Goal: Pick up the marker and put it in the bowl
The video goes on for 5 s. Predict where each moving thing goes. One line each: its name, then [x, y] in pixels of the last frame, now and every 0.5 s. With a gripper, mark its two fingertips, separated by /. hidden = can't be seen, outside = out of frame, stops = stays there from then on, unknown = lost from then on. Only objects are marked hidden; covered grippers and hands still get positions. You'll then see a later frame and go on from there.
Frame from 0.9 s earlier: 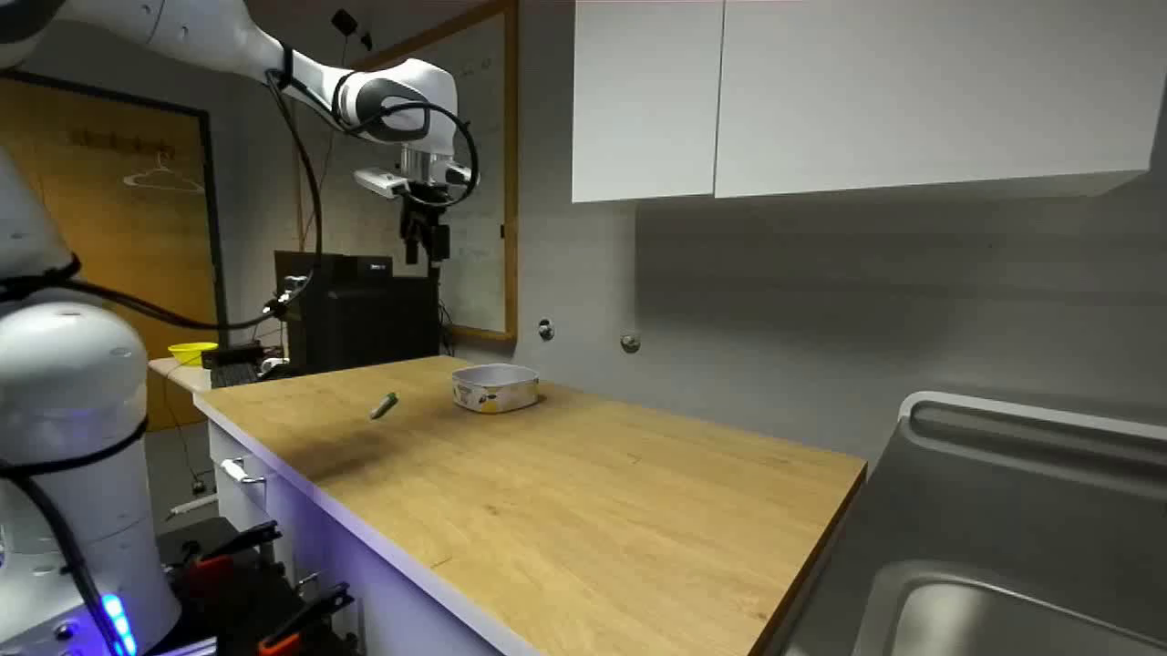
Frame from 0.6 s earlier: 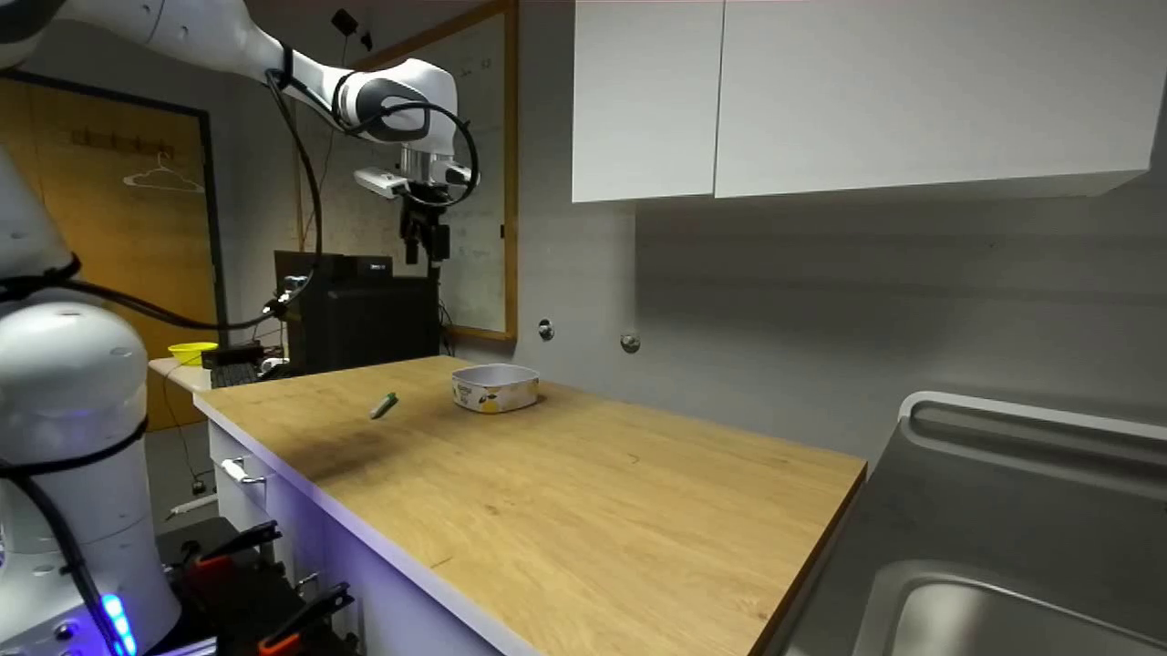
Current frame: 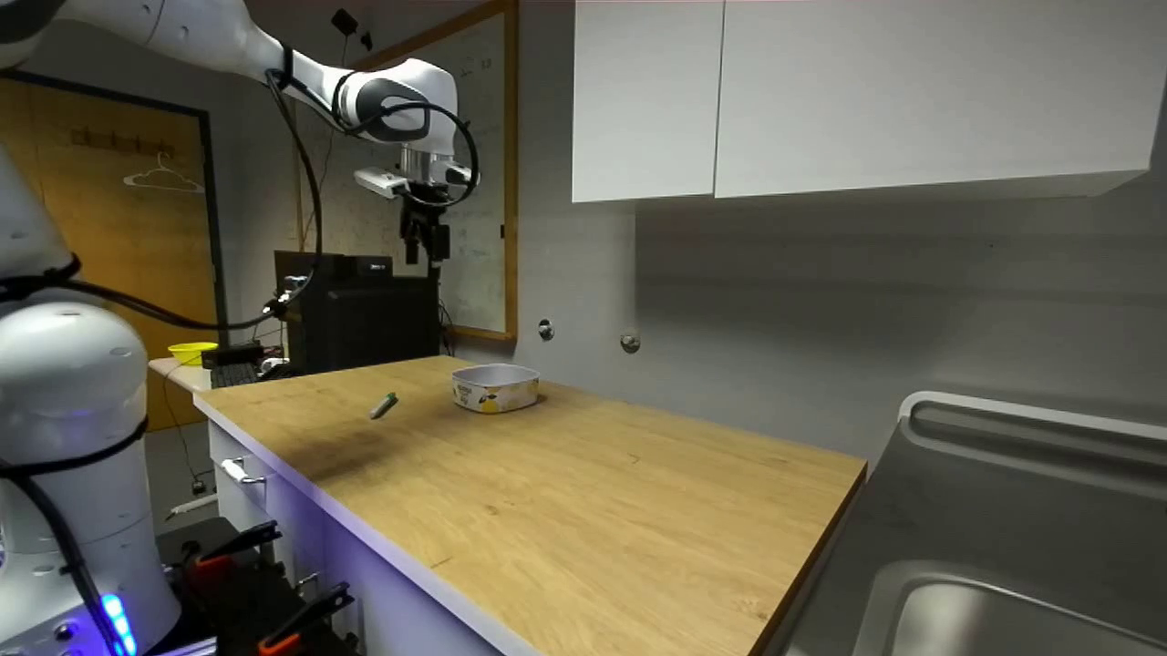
gripper: [434, 276]/[413, 263] [432, 283]/[411, 271] [425, 327]/[401, 320] [406, 362]/[378, 360] [387, 376]/[355, 377] [392, 377]/[360, 378] [391, 396]/[357, 397] [388, 405]/[351, 405] [396, 399]/[358, 400] [406, 398]/[366, 399] [410, 410]/[374, 410]

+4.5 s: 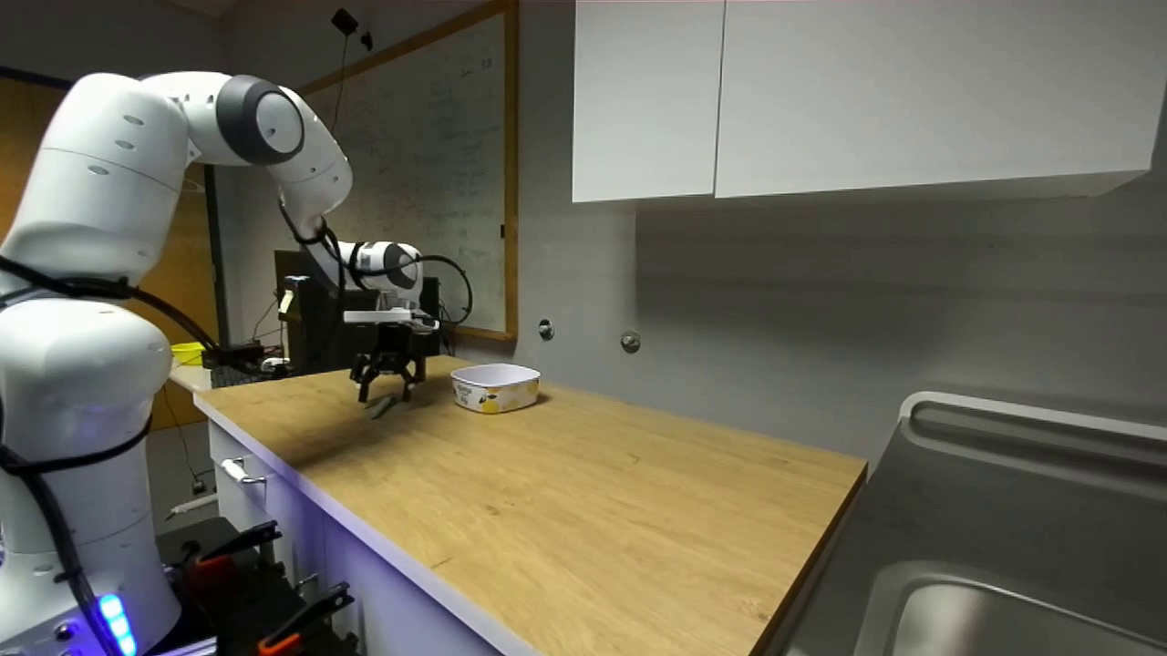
green-capped marker: [385, 405] [385, 403] [385, 402] [384, 394] [381, 372] [384, 343] [409, 322] [440, 318] [469, 324] [489, 355] hidden
gripper: [407, 399]/[367, 399] [409, 411]/[375, 410] [399, 412]/[388, 412] [394, 412]/[390, 412] [390, 396]/[386, 396] [393, 352]/[390, 352] [422, 326]/[419, 327] [450, 326]/[448, 326] [479, 330]/[477, 330] [497, 366]/[494, 367] [502, 377]/[488, 378]

